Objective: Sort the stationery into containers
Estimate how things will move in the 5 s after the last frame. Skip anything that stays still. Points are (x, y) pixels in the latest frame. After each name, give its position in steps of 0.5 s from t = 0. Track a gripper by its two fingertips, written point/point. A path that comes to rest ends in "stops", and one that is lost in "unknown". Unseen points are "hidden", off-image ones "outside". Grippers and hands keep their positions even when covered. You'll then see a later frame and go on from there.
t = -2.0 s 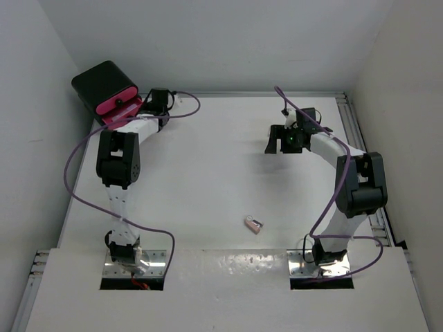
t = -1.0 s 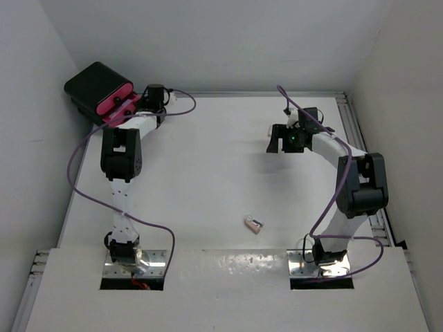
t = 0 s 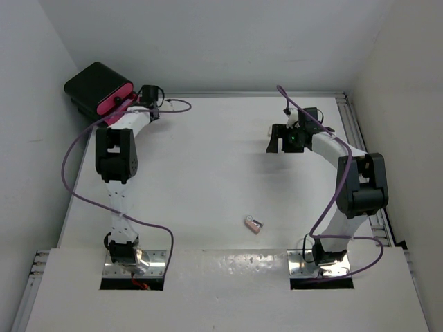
robot's left gripper: (134, 117)/(134, 117) (131, 81)/(135, 85) (120, 124)/(120, 124) (126, 130)/(126, 130) (118, 118)/(118, 118) (114, 113)/(114, 113) (115, 106)/(115, 107) (129, 92)/(136, 106) (116, 88)/(118, 103) (117, 89)/(116, 104) (119, 94)/(117, 103)
robot's right gripper: (268, 151)/(284, 151) (259, 149)/(274, 148) (245, 144)/(260, 143) (246, 151)/(261, 150) (249, 152)/(263, 151) (251, 153)/(266, 153) (253, 152)/(268, 152) (253, 155)/(268, 155) stops

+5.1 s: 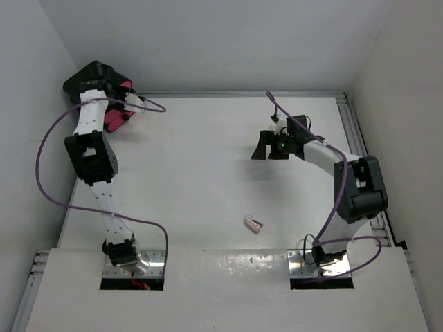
pink top drawer: (114, 98) (118, 100) (125, 103) stops
small pink stapler: (253, 224) (253, 224) (253, 224) (253, 224) (253, 224) (253, 224) (253, 224) (253, 221) (251, 214) hidden (125, 105)
robot's left gripper: (119, 94)/(117, 103) (125, 99)/(123, 106) (141, 107)/(139, 114) (147, 93)/(142, 114) (203, 109)/(199, 130) (243, 188)/(232, 205) (252, 211)/(242, 226) (261, 218)/(254, 229) (241, 197)/(239, 204) (147, 84)/(153, 90) (126, 100)/(132, 104)
robot's right gripper: (253, 157)/(267, 157) (253, 157)/(267, 157) (253, 157)/(267, 157) (253, 157)/(268, 157) (275, 155)/(291, 156) (298, 162)/(313, 166) (300, 163)/(316, 166) (300, 166)/(315, 170) (298, 164)/(313, 168) (285, 151)/(299, 154) (281, 148)/(295, 151)

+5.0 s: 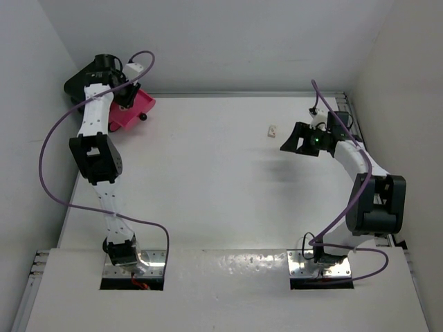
small pink stapler: (125, 104) (127, 109) (134, 112) (134, 112) (134, 112) (134, 112) (134, 112) hidden hidden hidden hidden
small white eraser: (272, 131) (272, 131) (272, 131) (272, 131) (272, 131) hidden hidden (243, 131) (211, 132) (207, 137) (207, 142)
robot's left gripper: (126, 101)/(132, 105) (121, 99)/(135, 107) (119, 72)/(138, 82) (128, 77)/(148, 88) (130, 85)/(149, 95) (126, 89)/(145, 98) (128, 93)/(147, 102) (161, 122)/(173, 124) (186, 123)/(193, 126) (193, 135)/(199, 137) (184, 122)/(190, 132)
robot's right gripper: (281, 148)/(295, 151) (283, 146)/(297, 148) (275, 135)/(291, 136) (269, 130)/(285, 131) (271, 131)/(279, 131) (272, 130)/(277, 131) (273, 136)/(277, 136) (246, 131)/(250, 131) (213, 142)/(215, 139) (210, 139)/(213, 135) (209, 143)/(211, 138)

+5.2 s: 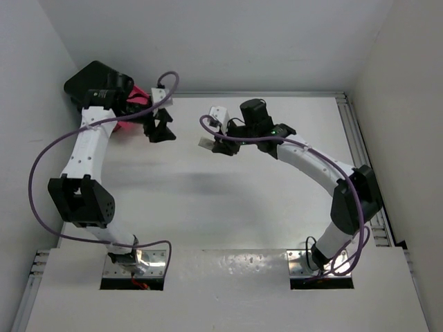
small white eraser: (206, 144) (206, 151) (203, 154) (201, 153) (193, 147) (171, 126) (141, 105) (125, 96) (125, 101) (125, 107) hidden
robot's left gripper: (174, 121)/(177, 137) (189, 139)/(188, 159) (198, 139)/(196, 159) (198, 141)/(197, 158) (198, 147)/(197, 156) (168, 125)/(171, 131) (122, 89)/(128, 93) (119, 95)/(125, 98) (114, 95)/(128, 103) (143, 98)/(144, 99) (157, 124)/(157, 125)
robot's right gripper: (213, 149)/(214, 144) (214, 156)/(214, 151) (210, 157)/(210, 151) (207, 155)/(207, 150) (204, 154)/(205, 148) (208, 145)/(215, 124) (215, 137)/(226, 119) (219, 140)/(230, 123) stops

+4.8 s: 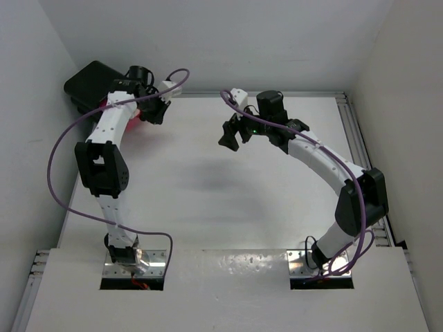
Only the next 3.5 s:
black drawer cabinet: (100, 94) (100, 94) (100, 94) (94, 89) stops
pink top drawer: (127, 104) (127, 104) (120, 100) (114, 90) (111, 86) stops
pink middle drawer: hidden (117, 108) (117, 108) (115, 100) (114, 98) (114, 98) (114, 98) hidden
robot's left gripper: (162, 122)/(162, 123) (152, 138)/(152, 138) (142, 126)/(142, 126) (133, 103)/(133, 103) (120, 96)/(120, 97) (105, 98)/(107, 99) (113, 98)/(117, 101) (160, 99)/(179, 113)
robot's right gripper: (219, 141)/(230, 125) (220, 141)/(231, 125) (222, 141)/(233, 125) (223, 142)/(235, 127) (223, 142)/(235, 127) (223, 142)/(235, 127) (223, 142)/(235, 127) (237, 135)/(254, 125)

